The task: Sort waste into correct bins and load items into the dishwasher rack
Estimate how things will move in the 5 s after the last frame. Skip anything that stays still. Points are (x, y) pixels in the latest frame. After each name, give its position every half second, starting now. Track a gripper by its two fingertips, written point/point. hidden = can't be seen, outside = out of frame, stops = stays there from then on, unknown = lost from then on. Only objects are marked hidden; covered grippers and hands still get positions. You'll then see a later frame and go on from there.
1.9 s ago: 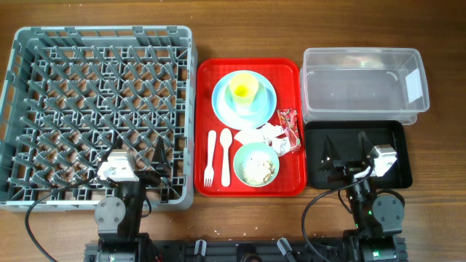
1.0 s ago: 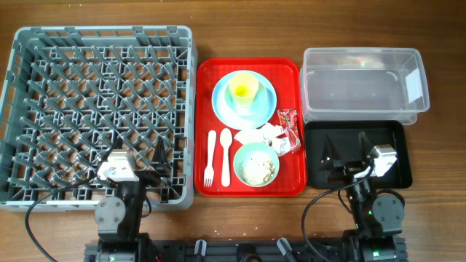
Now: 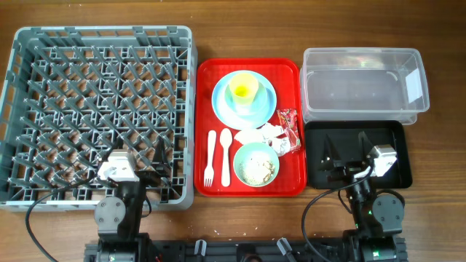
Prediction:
robot's left gripper: (121, 138)/(159, 138) (153, 94)/(185, 102) (183, 120)/(185, 119) (200, 150)/(200, 150) (221, 158)/(222, 158) (234, 162)/(235, 162) (215, 151)/(227, 152) (216, 151)/(226, 152) (227, 148)/(227, 148) (199, 115)/(199, 115) (170, 121)/(171, 121)

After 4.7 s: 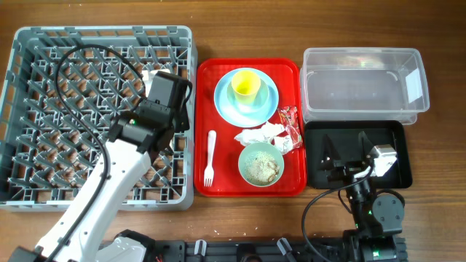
robot's left gripper: (167, 110)/(167, 110) (172, 123)/(172, 123) (169, 116)/(174, 116) (214, 156)/(221, 157) (210, 161)/(217, 161) (209, 158)/(216, 159) (206, 153)/(214, 154) (205, 158)/(213, 158) (207, 157)/(212, 157) (184, 105)/(184, 105) (160, 130)/(161, 130)

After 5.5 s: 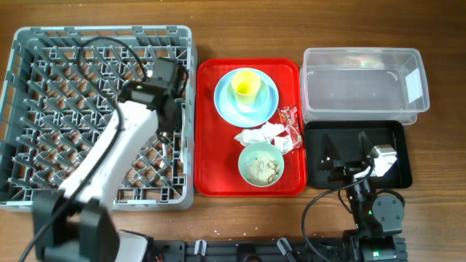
mint green bowl: (261, 164) (261, 164) (261, 164) (261, 164) (261, 164) hidden (351, 138) (337, 142) (335, 140) (348, 135) (358, 132)
rice and food scraps: (263, 169) (263, 169) (263, 169) (263, 169) hidden hidden (354, 148) (344, 155) (341, 160) (349, 161) (354, 160)
robot's left gripper: (155, 122)/(163, 122) (173, 129)/(209, 122) (139, 126)/(172, 105) stops
robot's right gripper: (326, 135)/(359, 133) (326, 135)/(359, 133) (335, 131)/(362, 133) (303, 134)/(311, 136) (236, 179)/(246, 175) (242, 173)/(242, 173) (344, 127)/(344, 127) (322, 136)/(322, 136) (336, 133)/(336, 133) (357, 130)/(357, 130) (367, 125)/(367, 125)

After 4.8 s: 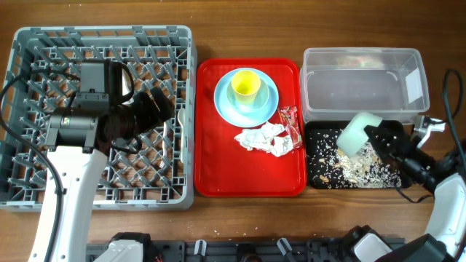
mint green bowl: (359, 134) (357, 130) (310, 143) (263, 156) (227, 166) (229, 170) stops
crumpled white napkin: (264, 139) (264, 139) (264, 139) (264, 139) (264, 139) (264, 139) (263, 138) (262, 137) (262, 136) (335, 92) (342, 98)
red snack wrapper: (291, 127) (291, 127) (291, 127) (291, 127) (291, 127) (291, 127) (291, 127) (288, 123) (286, 121) (275, 130) (275, 130)
robot's right gripper: (365, 128)/(365, 128) (367, 126)/(367, 126) (354, 130)/(354, 130) (237, 165)/(238, 165) (215, 168)/(237, 160) (258, 143)/(282, 146) (258, 142)/(282, 145) (255, 138)/(276, 142) (262, 141)/(263, 141) (345, 96)/(345, 96) (322, 79)/(353, 92)

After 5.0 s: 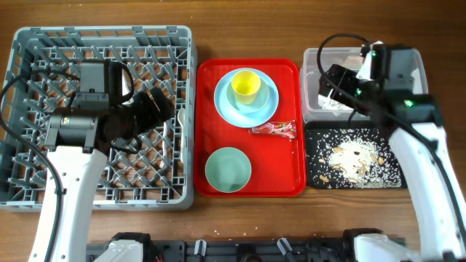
mint green bowl: (229, 170) (229, 170) (229, 170) (229, 170) (229, 170) (229, 170) (229, 170) (229, 170) (229, 170) (229, 170) (212, 141)
red snack wrapper: (275, 130) (275, 130) (275, 130) (304, 114) (334, 98) (352, 88) stops
robot's left gripper: (138, 126)/(171, 105) (138, 126)/(171, 105) (138, 126)/(171, 105) (138, 126)/(171, 105) (138, 126)/(171, 105) (138, 126)/(171, 105) (138, 126)/(171, 105) (190, 142)/(204, 139) (242, 171)/(253, 173) (247, 172)/(250, 173) (262, 148)/(262, 148)
robot's right gripper: (322, 79)/(353, 92) (266, 137)/(282, 131) (272, 139)/(276, 137) (291, 100)/(292, 100) (348, 79)/(375, 88) (390, 125)/(422, 143) (414, 141)/(403, 179) (429, 145)/(389, 175) stops

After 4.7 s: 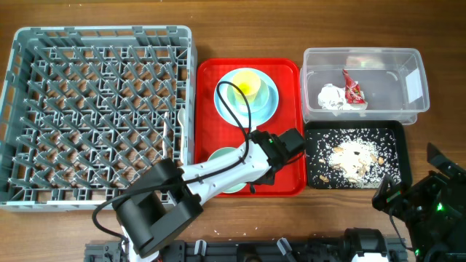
mint green bowl: (229, 170) (202, 122) (175, 74) (160, 52) (155, 53) (151, 62) hidden (151, 62) stops
robot's left gripper: (248, 174)/(248, 175) (253, 107)/(253, 107) (202, 75)/(202, 75) (168, 27)/(168, 27) (122, 53)/(110, 30) (131, 63)/(152, 47) (158, 74)/(162, 72) (130, 69)/(132, 68) (128, 72)/(130, 71) (156, 75)/(157, 74) (199, 88)/(209, 85)

